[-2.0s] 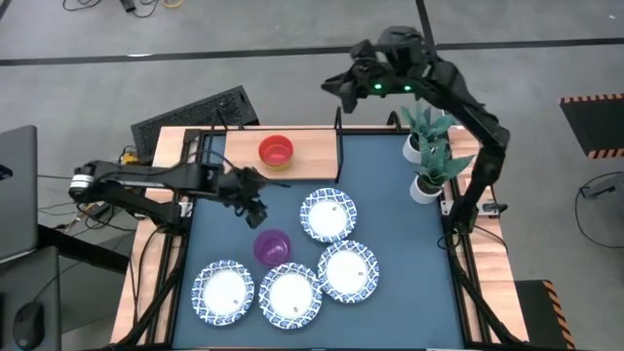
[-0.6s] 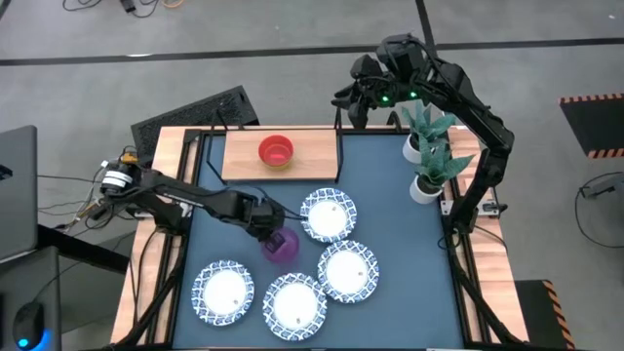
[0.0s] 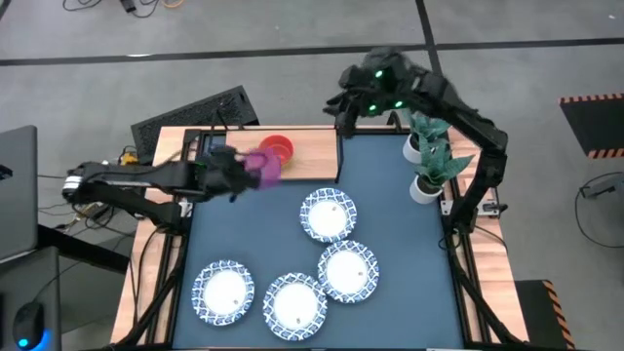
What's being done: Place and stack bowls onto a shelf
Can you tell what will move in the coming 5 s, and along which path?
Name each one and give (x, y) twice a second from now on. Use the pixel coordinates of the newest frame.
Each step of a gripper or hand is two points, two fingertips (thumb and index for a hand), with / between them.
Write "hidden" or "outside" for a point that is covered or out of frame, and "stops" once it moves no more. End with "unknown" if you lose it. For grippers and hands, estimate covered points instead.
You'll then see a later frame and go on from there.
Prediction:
purple bowl: (262, 169) (251, 121) (260, 108) (265, 107) (266, 107) (271, 106) (276, 110) (277, 119) (276, 131) (274, 145) (275, 147)
robot's left gripper: (246, 159)/(246, 159) (229, 110)/(229, 110) (245, 99)/(245, 99) (246, 99)/(246, 99) (246, 98)/(246, 98) (252, 100)/(253, 100) (260, 104)/(265, 108) (236, 88)/(254, 100) (197, 74)/(217, 84) (198, 80)/(218, 90) (198, 80)/(218, 90)
robot's right gripper: (322, 110)/(325, 104) (290, 105)/(294, 98) (282, 110)/(287, 102) (283, 103)/(288, 95) (280, 107)/(286, 100) (288, 100)/(290, 98) (293, 99)/(294, 99) (291, 102)/(292, 102) (285, 121)/(285, 121) (281, 136)/(282, 136) (286, 133)/(287, 133)

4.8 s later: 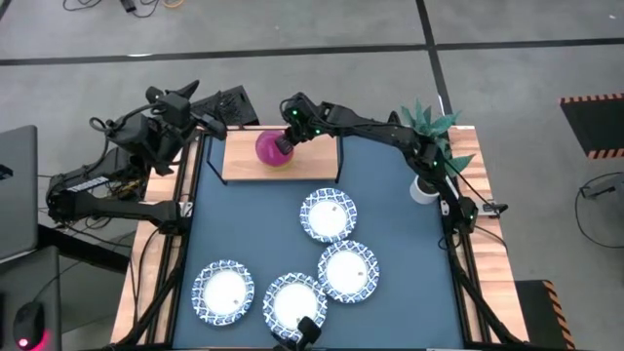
purple bowl: (274, 147) (277, 146) (278, 146) (278, 146) (278, 149) (278, 149) (273, 149) (258, 150) stops
red bowl: (276, 152) (276, 152) (276, 152) (277, 151) (278, 151) (278, 151) (273, 151) (258, 152) stops
robot's left gripper: (198, 80)/(218, 90) (197, 80)/(217, 90) (197, 80)/(217, 90) (196, 80)/(217, 90) (196, 81)/(216, 91) (201, 89)/(220, 98) (202, 92)/(221, 100) (203, 94)/(221, 102) (221, 117)/(236, 127) (230, 133)/(242, 142) (230, 135)/(242, 144)
robot's right gripper: (284, 136)/(284, 136) (289, 132)/(289, 131) (287, 131)/(288, 131) (287, 135)/(288, 134) (286, 132)/(290, 128) (302, 143)/(302, 143) (297, 153)/(297, 153) (279, 151)/(279, 150) (312, 162)/(313, 160) (356, 189)/(365, 180) (344, 211)/(355, 205)

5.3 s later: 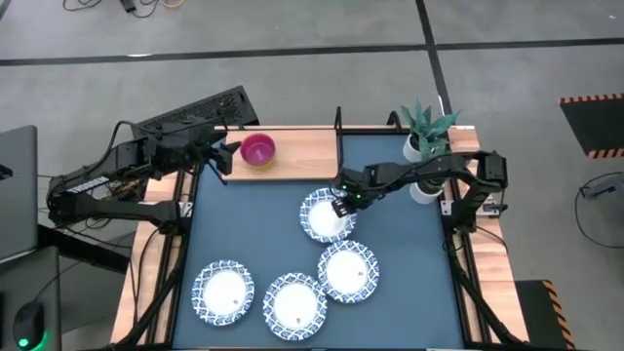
blue patterned paper plate: (328, 215) (319, 214) (313, 170) (307, 126) (305, 118) (304, 134) (307, 144) (310, 147) stops
robot's right gripper: (345, 211)/(351, 208) (339, 205)/(339, 205) (318, 141)/(318, 141) (332, 88)/(332, 88) (316, 101)/(316, 101) (315, 116)/(315, 116) (315, 125)/(315, 125) (319, 129)/(319, 128) (316, 131)/(317, 125) (308, 121)/(311, 111) (317, 172)/(316, 161)

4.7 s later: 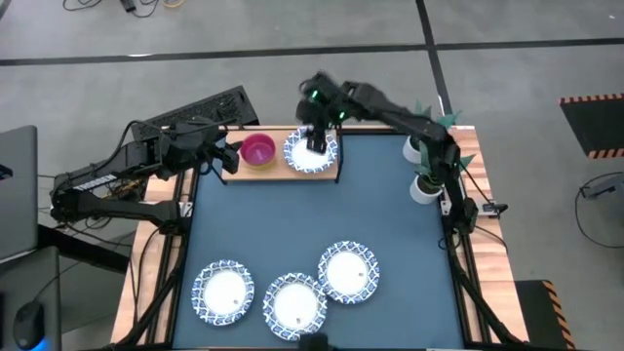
blue patterned paper plate: (348, 272) (348, 272) (348, 272) (348, 272) (349, 271) (353, 264) (334, 213) (315, 163) (300, 123) (306, 129) (311, 136)
robot's right gripper: (301, 137)/(303, 125) (332, 190)/(332, 180) (351, 226)/(353, 216) (355, 247)/(357, 237) (356, 251)/(357, 246) (360, 241)/(360, 241) (340, 178)/(340, 178) (310, 106)/(310, 106) (315, 110)/(315, 110) (321, 122)/(321, 122) (323, 120)/(323, 120)

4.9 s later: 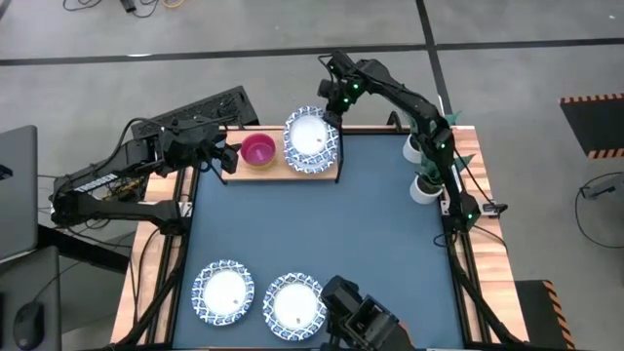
blue patterned paper plate: (311, 135) (313, 141) (313, 142) (312, 142) (311, 142) (312, 144) stops
hand on the right: (369, 338)/(380, 315) (364, 340)/(376, 317) (363, 340)/(375, 318) (360, 340)/(371, 317) (355, 339)/(366, 316) (355, 339)/(365, 315) (351, 339)/(359, 309) (369, 345)/(383, 325) (381, 349)/(398, 335) stops
robot's left gripper: (228, 136)/(241, 144) (228, 136)/(241, 144) (228, 136)/(241, 144) (228, 136)/(241, 144) (228, 136)/(241, 144) (228, 136)/(241, 144) (229, 137)/(242, 145) (237, 183)/(244, 194) (231, 231)/(234, 246) (208, 260)/(214, 275) (211, 274)/(215, 281)
robot's right gripper: (323, 119)/(323, 119) (323, 127)/(323, 127) (324, 125)/(324, 125) (323, 124)/(323, 124) (321, 125)/(322, 123) (321, 127)/(322, 123) (320, 122)/(323, 112) (331, 96)/(335, 83) (339, 101)/(342, 88) stops

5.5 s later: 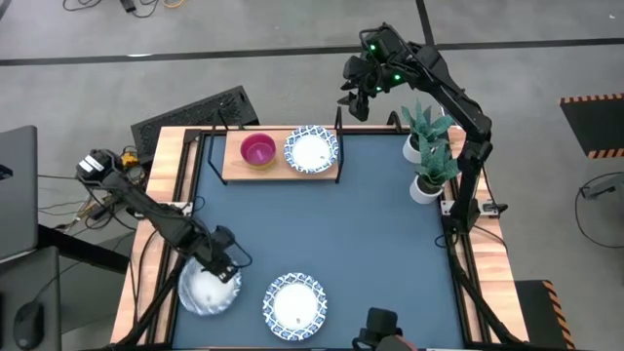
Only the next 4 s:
blue patterned paper plate: (210, 284) (226, 248) (226, 248) (247, 239) (273, 231) (289, 228) stops
robot's left gripper: (226, 265)/(226, 265) (272, 219)/(272, 219) (226, 213)/(226, 213) (233, 243)/(233, 243) (296, 227)/(296, 227) (317, 183)/(317, 183) (252, 143)/(253, 144) (216, 140)/(221, 152) (207, 144)/(212, 157)
robot's right gripper: (337, 103)/(340, 90) (337, 102)/(340, 89) (336, 105)/(340, 92) (336, 106)/(339, 93) (335, 108)/(338, 96) (336, 112)/(338, 100) (320, 141)/(324, 130) (300, 197)/(305, 186) (298, 209)/(303, 198)

